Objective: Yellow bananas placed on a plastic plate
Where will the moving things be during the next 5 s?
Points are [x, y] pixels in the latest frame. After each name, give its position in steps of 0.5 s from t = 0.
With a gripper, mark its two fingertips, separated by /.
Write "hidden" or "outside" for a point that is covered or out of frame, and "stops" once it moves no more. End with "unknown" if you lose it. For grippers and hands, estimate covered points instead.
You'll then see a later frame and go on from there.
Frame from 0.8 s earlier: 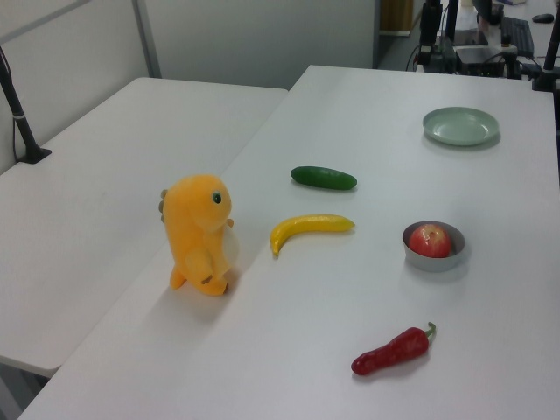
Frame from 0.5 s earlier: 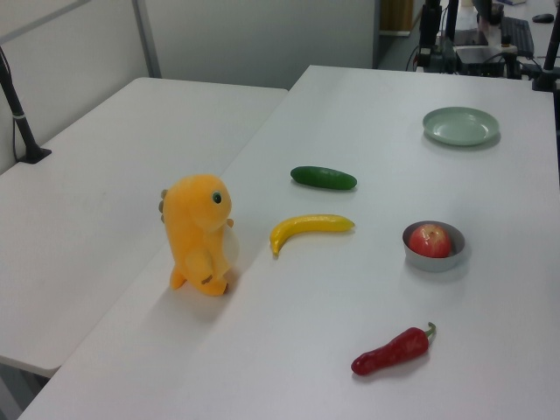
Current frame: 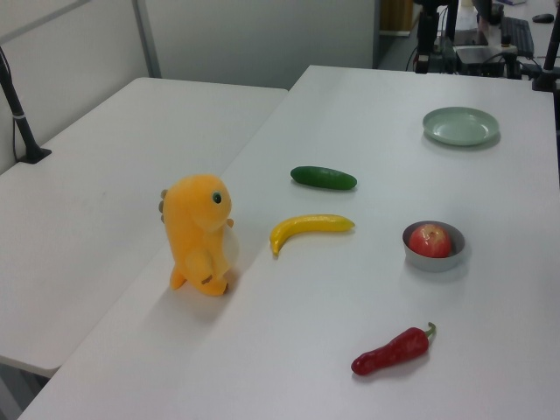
yellow banana: [310, 227] [310, 227] [310, 227] [310, 227] [310, 227] [310, 227] [310, 226] [309, 207] [321, 158] [340, 125] [375, 88]
gripper: [423, 59]/[421, 74] [405, 84]/[405, 101] [362, 117]/[359, 136] [335, 163]/[332, 184] [325, 196]/[321, 220] [325, 208]/[321, 232] [322, 220]/[320, 229] [319, 214]/[317, 222] [333, 154]/[331, 161] [354, 123]/[351, 130] [389, 85]/[385, 91]

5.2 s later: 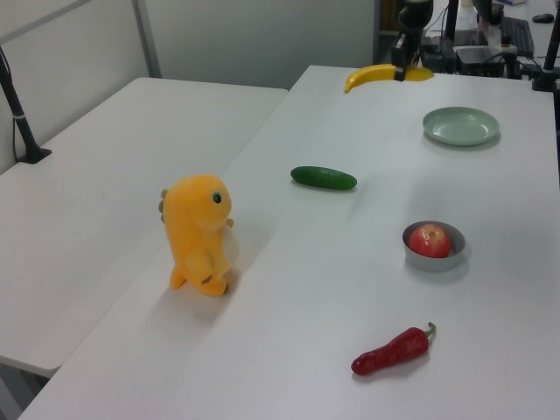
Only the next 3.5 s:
yellow banana: [388, 74] [433, 88] [458, 105] [460, 118] [461, 125] stops
gripper: [405, 75]/[400, 81] [456, 81]/[453, 87] [479, 108]/[475, 113] [476, 118]/[472, 124] [482, 109]/[469, 124] [480, 73]/[464, 85] [461, 36]/[441, 46] [434, 45]/[419, 56]

